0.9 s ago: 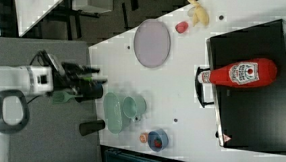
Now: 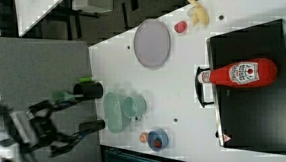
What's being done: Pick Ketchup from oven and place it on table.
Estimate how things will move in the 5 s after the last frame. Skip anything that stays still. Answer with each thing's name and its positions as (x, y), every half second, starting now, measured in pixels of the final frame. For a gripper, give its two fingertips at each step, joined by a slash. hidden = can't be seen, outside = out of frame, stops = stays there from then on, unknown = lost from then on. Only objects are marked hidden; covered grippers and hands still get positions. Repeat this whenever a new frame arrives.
red ketchup bottle: (240, 73) (240, 73) (240, 73) (240, 73) (240, 73) (232, 76) (221, 80) (166, 75) (111, 69) (134, 77) (157, 85)
black robot gripper: (79, 102)/(84, 135) (151, 90)/(157, 123) (200, 79)/(206, 111) (216, 72)/(220, 101) (231, 64)/(233, 91) (224, 66)/(226, 93) (213, 69)/(216, 98) (158, 67)/(167, 91) (103, 64)/(119, 83) (127, 73)/(141, 90) (151, 82)/(162, 97)

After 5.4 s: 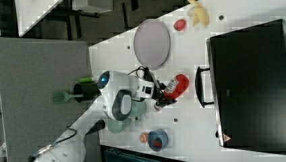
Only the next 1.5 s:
red ketchup bottle: (173, 91) (176, 91) (179, 91) (180, 91)
black robot gripper: (168, 88)/(177, 102) (132, 76)/(144, 92) (96, 64)/(110, 82) (76, 58)/(92, 77)

